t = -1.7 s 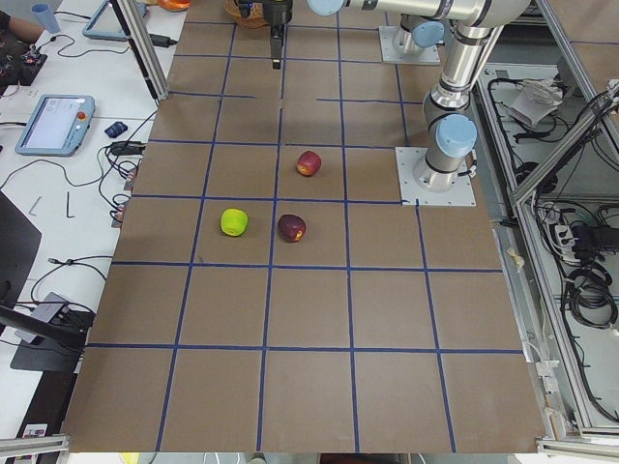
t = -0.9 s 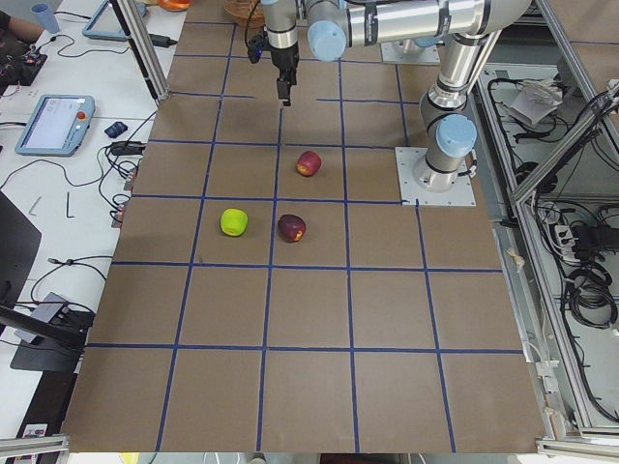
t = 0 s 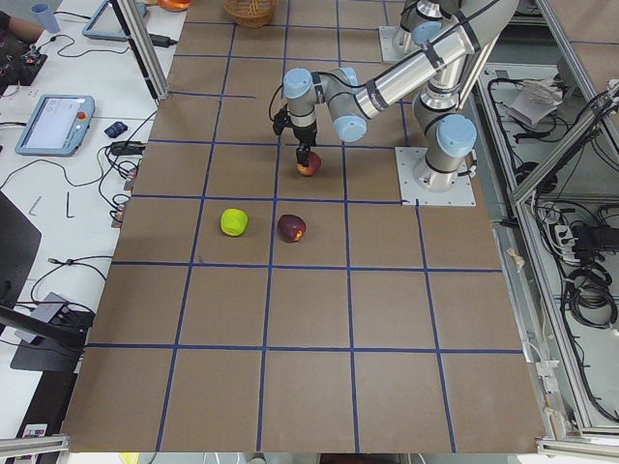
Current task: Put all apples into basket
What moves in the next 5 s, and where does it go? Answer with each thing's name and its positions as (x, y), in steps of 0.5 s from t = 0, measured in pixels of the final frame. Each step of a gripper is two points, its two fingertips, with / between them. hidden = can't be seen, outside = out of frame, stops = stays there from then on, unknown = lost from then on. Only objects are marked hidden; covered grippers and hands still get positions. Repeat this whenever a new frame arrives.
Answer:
red-yellow apple: (309, 163) (306, 134) (303, 105) (301, 80) (306, 80) (309, 80) hidden hidden hidden (309, 80) (297, 52)
robot's left gripper: (307, 167)/(313, 148) (304, 172)/(310, 155) (294, 146)/(297, 133) (300, 86)/(297, 72) (310, 84)/(305, 70) (290, 89)/(285, 70) (265, 128)/(266, 111) (266, 198)/(275, 178) (280, 235)/(293, 213) (284, 239)/(297, 217) (287, 238)/(298, 218)
robot's right gripper: outside outside outside outside outside outside (294, 10)/outside (299, 53)/(295, 40) (308, 76)/(300, 63) (311, 87)/(303, 75) (302, 77)/(297, 67)

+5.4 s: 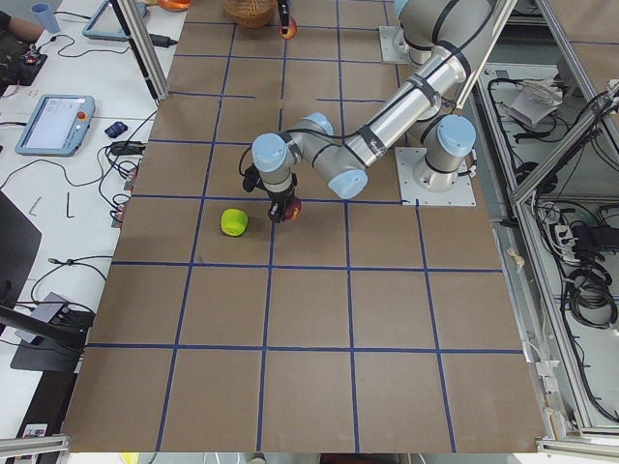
dark red apple: (287, 208) (283, 135) (281, 84) (284, 84) (288, 84) (291, 84) hidden hidden (291, 84) (284, 70) (275, 52)
green apple: (234, 222) (234, 222) (234, 222) (234, 222) (234, 222) (234, 222) (234, 222) (234, 222) (234, 222) (234, 209) (235, 191)
robot's left gripper: (282, 217)/(291, 197) (279, 139)/(284, 120) (283, 91)/(284, 74) (291, 91)/(290, 76) (275, 80)/(277, 62) (246, 87)/(250, 67) (227, 152)/(234, 129) (218, 210)/(230, 187) (224, 226)/(236, 203) (234, 236)/(244, 213) (235, 211)/(242, 192)
robot's right gripper: (283, 32)/(281, 23) outside outside outside outside outside outside (272, 42)/(278, 31) (285, 81)/(290, 69) (287, 92)/(290, 79) (274, 68)/(276, 57)

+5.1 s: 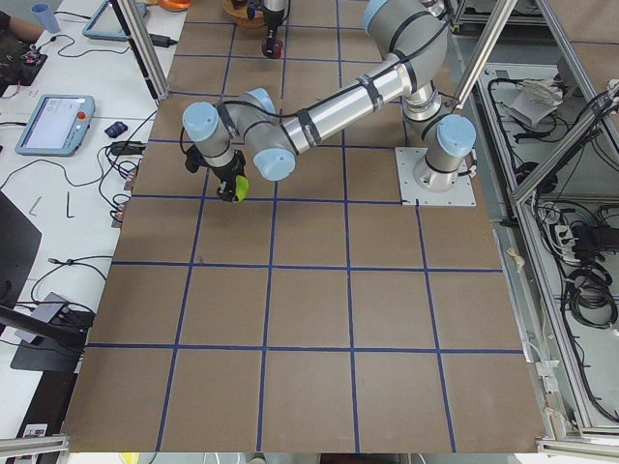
green apple: (235, 188) (258, 118) (280, 70) (298, 73) (297, 74) (297, 74) (297, 74) (295, 72) (293, 69) (290, 66) (262, 23)
robot's left gripper: (237, 198)/(243, 179) (256, 114)/(259, 96) (289, 78)/(289, 65) (302, 81)/(301, 69) (290, 79)/(290, 64) (264, 66)/(266, 48) (256, 78)/(260, 58) (265, 85)/(268, 65) (268, 82)/(271, 63) (272, 72)/(275, 54) (279, 70)/(282, 51)
robot's right gripper: (269, 56)/(271, 45) (252, 2)/outside outside outside outside outside (271, 32)/(271, 21) (287, 70)/(286, 58) (294, 79)/(293, 66) (289, 75)/(288, 64) (256, 30)/(256, 18)

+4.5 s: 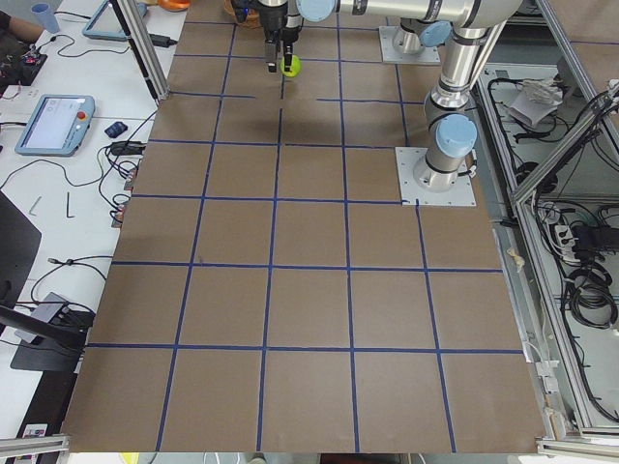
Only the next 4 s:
green apple: (290, 66) (259, 20) (250, 9) (243, 5) stops
robot's right gripper: (288, 73)/(287, 63) (254, 26)/(254, 14) outside outside outside outside outside outside outside

